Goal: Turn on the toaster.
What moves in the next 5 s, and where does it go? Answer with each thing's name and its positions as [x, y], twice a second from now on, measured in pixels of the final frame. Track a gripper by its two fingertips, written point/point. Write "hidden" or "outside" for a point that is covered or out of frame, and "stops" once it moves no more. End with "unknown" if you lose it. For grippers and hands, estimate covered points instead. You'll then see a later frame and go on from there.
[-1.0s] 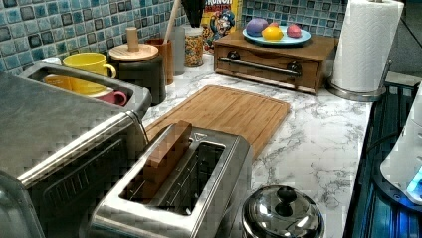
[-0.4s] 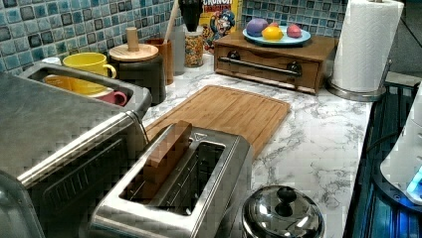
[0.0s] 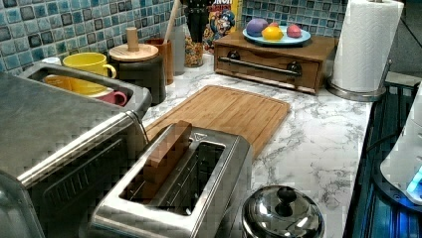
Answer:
brown toast slice: [166, 166] [166, 166] [166, 166] [166, 166] [166, 166] [166, 166] [166, 166] [166, 170] [164, 181] [162, 187] [162, 187]
black robot gripper: [196, 43]/[198, 41] [203, 64]/[206, 62] [211, 85]/[213, 84] [218, 107]/[220, 105] [218, 120]/[220, 118] [215, 128]/[217, 126] [213, 127]/[215, 125] [214, 135]/[216, 133] [211, 152]/[213, 150] [206, 159]/[208, 157] [202, 160]/[204, 158]

